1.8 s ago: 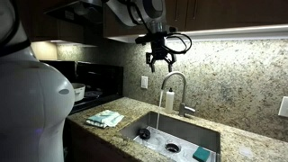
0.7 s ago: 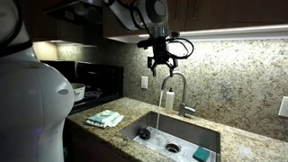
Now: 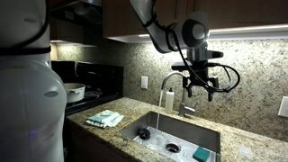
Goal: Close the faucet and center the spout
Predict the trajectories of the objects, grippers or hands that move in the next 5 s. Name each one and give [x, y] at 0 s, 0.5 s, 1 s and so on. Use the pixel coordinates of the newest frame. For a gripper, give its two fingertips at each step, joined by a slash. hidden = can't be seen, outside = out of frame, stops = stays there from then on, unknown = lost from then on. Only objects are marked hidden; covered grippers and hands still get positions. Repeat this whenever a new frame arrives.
gripper: [209, 101]/[191, 97] [213, 105]/[194, 101] [219, 112]/[201, 107] [222, 116]/[206, 109] [223, 114]/[207, 107] [218, 112]/[204, 106] [219, 110]/[205, 104] [221, 106]/[207, 101] [217, 106]/[204, 101] [216, 108]/[204, 103] [217, 109]/[204, 103]

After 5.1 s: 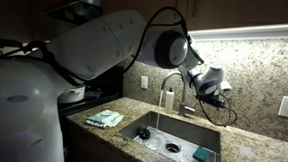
gripper: [217, 109]/[204, 104] [222, 110]/[209, 104] [205, 108]/[194, 102] [206, 108]/[195, 103] [207, 106]/[197, 100] [208, 106]/[197, 100] [213, 100]/[202, 94] [222, 96]/[210, 90] [209, 121]/[197, 113] [196, 112]/[183, 104] [197, 112]/[183, 105]

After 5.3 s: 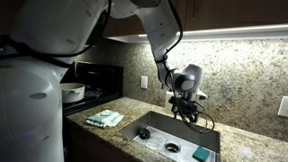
gripper: [189, 126]/[176, 119] [166, 130]/[153, 126] [155, 121]/[142, 120] [154, 109]/[141, 110] [157, 100]/[144, 101] [160, 92]/[147, 93] [163, 78]/[151, 80] [167, 79]/[155, 80] [171, 84]/[159, 85] [183, 86]/[170, 85] [190, 88]/[177, 86]

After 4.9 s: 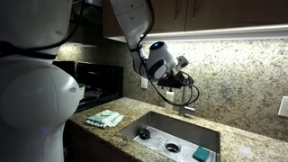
gripper: [190, 87]/[177, 86] [181, 98]/[169, 95] [167, 113]/[154, 108] [159, 101]/[146, 99] [169, 86]/[156, 86] [167, 84]/[154, 84] [171, 80]/[159, 80] [176, 80]/[164, 80] [185, 82]/[172, 81] [181, 85]/[169, 83] [168, 83]/[156, 81]

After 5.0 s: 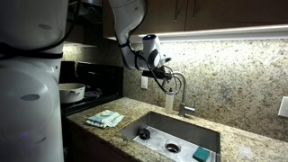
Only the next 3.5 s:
curved steel faucet spout: [176, 82] [176, 82] [176, 82] [176, 82] [179, 83] [182, 83] stops
gripper: [168, 83]/[156, 81] [171, 82]/[160, 80] [174, 85]/[163, 82] [175, 86]/[164, 82] [183, 87]/[172, 83] [189, 87]/[177, 83] [188, 89]/[177, 83] [179, 104]/[167, 98]

